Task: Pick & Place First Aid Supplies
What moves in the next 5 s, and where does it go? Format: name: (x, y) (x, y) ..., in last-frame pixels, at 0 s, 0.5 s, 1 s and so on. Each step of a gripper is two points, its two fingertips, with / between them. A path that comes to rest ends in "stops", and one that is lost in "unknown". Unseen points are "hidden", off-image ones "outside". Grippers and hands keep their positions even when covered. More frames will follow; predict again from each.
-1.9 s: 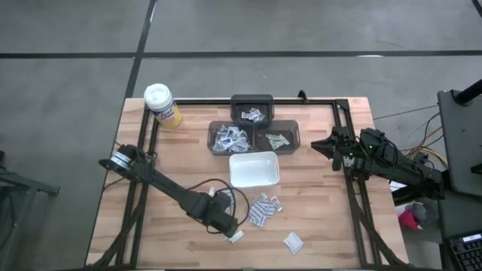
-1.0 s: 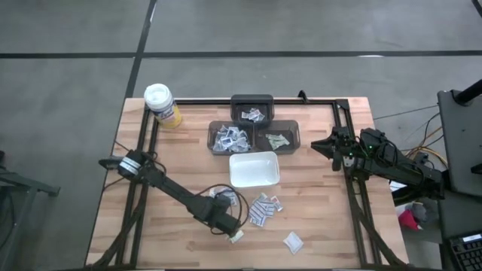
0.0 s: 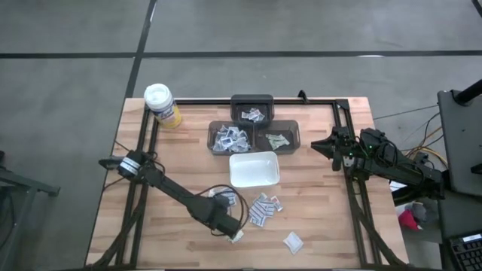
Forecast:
robot's left gripper: (215, 220)/(222, 224) (217, 220)/(224, 224) (208, 219)/(215, 222) (202, 215)/(208, 219) (207, 216)/(214, 220) (211, 218)/(218, 221) (214, 219)/(218, 222) (218, 221)/(219, 221) (222, 225)/(222, 225) (250, 217)/(250, 217) (266, 176)/(266, 176)

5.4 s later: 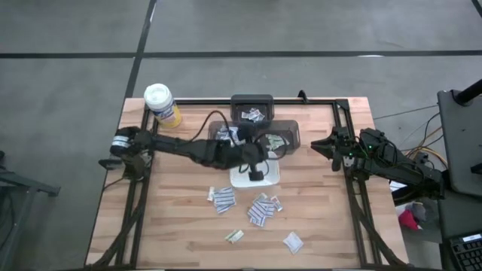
robot's left gripper: (268, 150)/(268, 150) (266, 132)/(266, 132) (271, 129)/(271, 129) (269, 134)/(269, 134) (269, 135)/(269, 135) (270, 136)/(270, 136) (271, 138)/(271, 139) (264, 130)/(265, 135) (231, 149)/(234, 153) (216, 172)/(219, 176) (206, 187)/(207, 192)

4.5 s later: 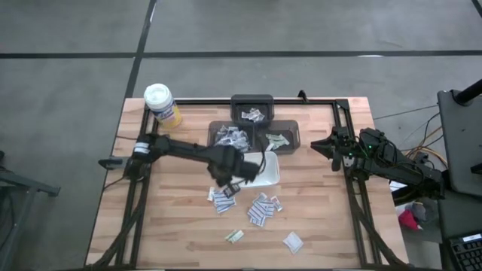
robot's left gripper: (216, 172)/(219, 176) (206, 187)/(207, 192) (209, 191)/(211, 195) (208, 184)/(209, 189) (213, 182)/(214, 187) (211, 185)/(212, 189) (211, 185)/(212, 189) (211, 186)/(212, 190) (211, 187)/(211, 187) (208, 184)/(208, 184) (218, 179)/(218, 179)

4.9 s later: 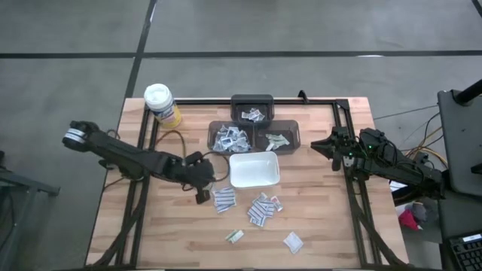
robot's left gripper: (214, 180)/(214, 180) (235, 167)/(235, 167) (248, 151)/(248, 151) (260, 133)/(260, 133) (272, 127)/(272, 127) (272, 130)/(272, 130) (270, 129)/(270, 129) (269, 133)/(269, 133) (267, 133)/(268, 136) (261, 124)/(262, 129) (235, 140)/(236, 145)

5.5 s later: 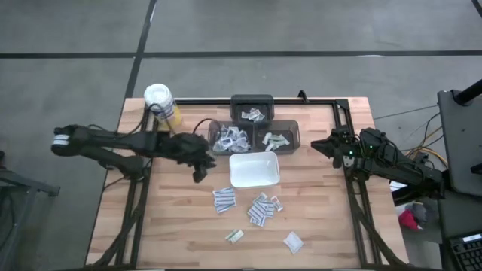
robot's left gripper: (215, 159)/(216, 164) (215, 174)/(215, 178) (212, 188)/(212, 192) (215, 215)/(216, 220) (222, 226)/(223, 231) (235, 239)/(237, 243) (240, 239)/(242, 243) (242, 233)/(244, 238) (240, 232)/(243, 237) (240, 230)/(242, 234) (244, 227)/(244, 227)

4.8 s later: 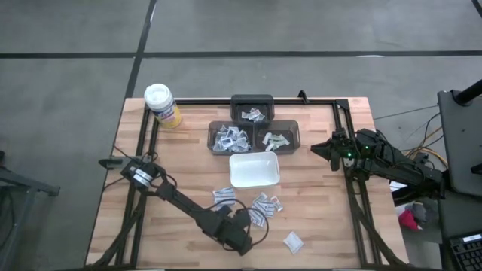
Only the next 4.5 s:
robot's left gripper: (241, 228)/(242, 230) (246, 229)/(246, 229) (258, 232)/(258, 232) (279, 203)/(279, 203) (290, 156)/(290, 156) (293, 129)/(293, 129) (293, 123)/(293, 123) stops
robot's right gripper: (310, 150)/(311, 147) (310, 149)/(311, 148) (310, 150)/(311, 148) (312, 152)/(311, 150) (305, 151)/(304, 148) (298, 139)/(299, 133) (290, 136)/(291, 129) (281, 131)/(283, 123) stops

